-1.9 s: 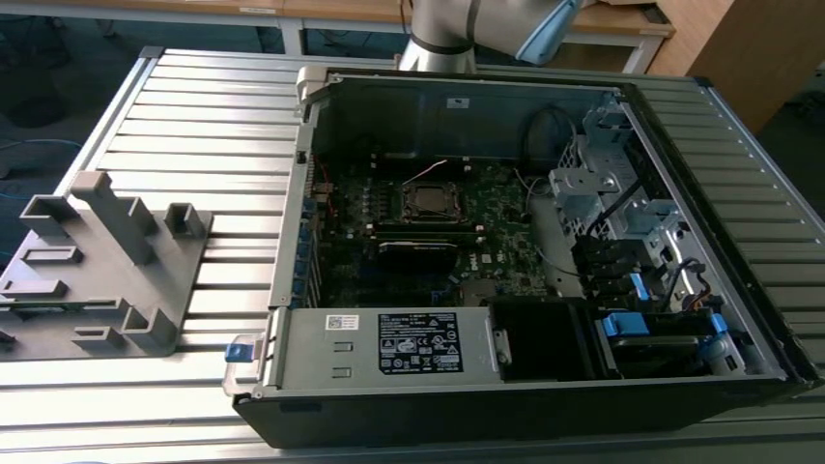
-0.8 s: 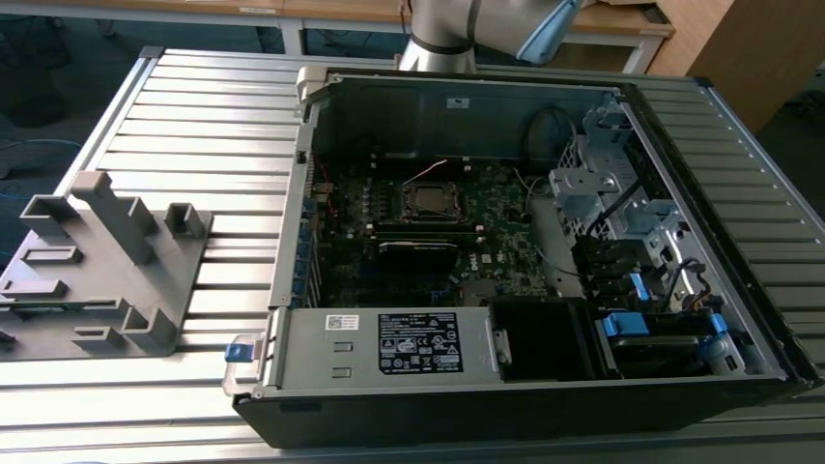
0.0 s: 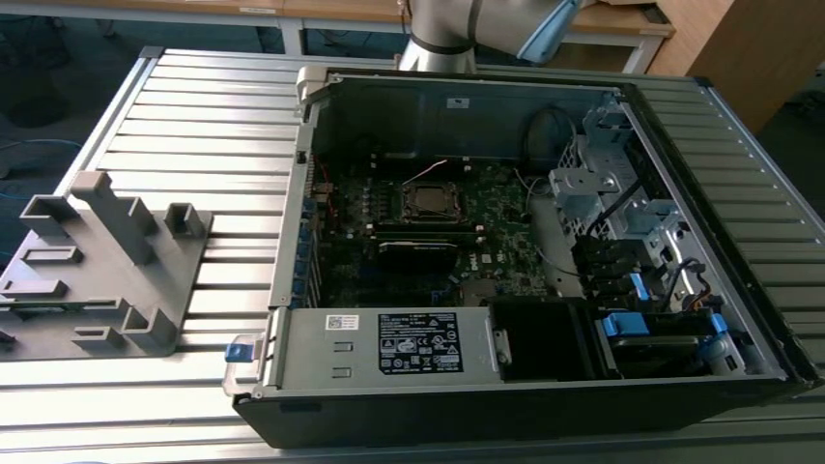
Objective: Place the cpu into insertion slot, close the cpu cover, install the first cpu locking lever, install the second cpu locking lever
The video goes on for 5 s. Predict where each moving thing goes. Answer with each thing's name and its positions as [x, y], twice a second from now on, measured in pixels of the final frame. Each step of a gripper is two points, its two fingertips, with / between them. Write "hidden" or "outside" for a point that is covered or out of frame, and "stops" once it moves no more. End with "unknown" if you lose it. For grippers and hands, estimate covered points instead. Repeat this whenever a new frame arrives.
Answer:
gripper: outside outside outside [450, 5]/[449, 5] [449, 6]/[449, 6] [449, 7]/[449, 7] [449, 18]/[448, 18] [449, 29]/[448, 29] [448, 36]/[448, 36] stops

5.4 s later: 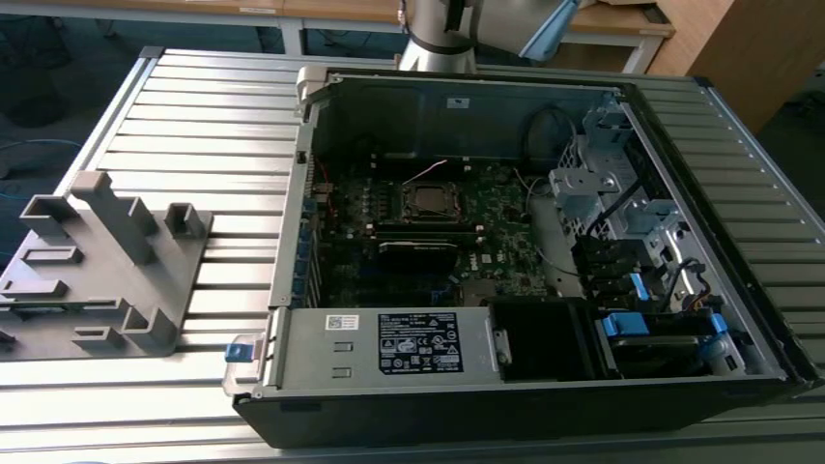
gripper: [448, 40]/[447, 40] [447, 46]/[447, 46] [447, 47]/[447, 47] [447, 47]/[447, 47] [447, 49]/[447, 49] [447, 50]/[446, 50] [445, 50]/[444, 50] stops

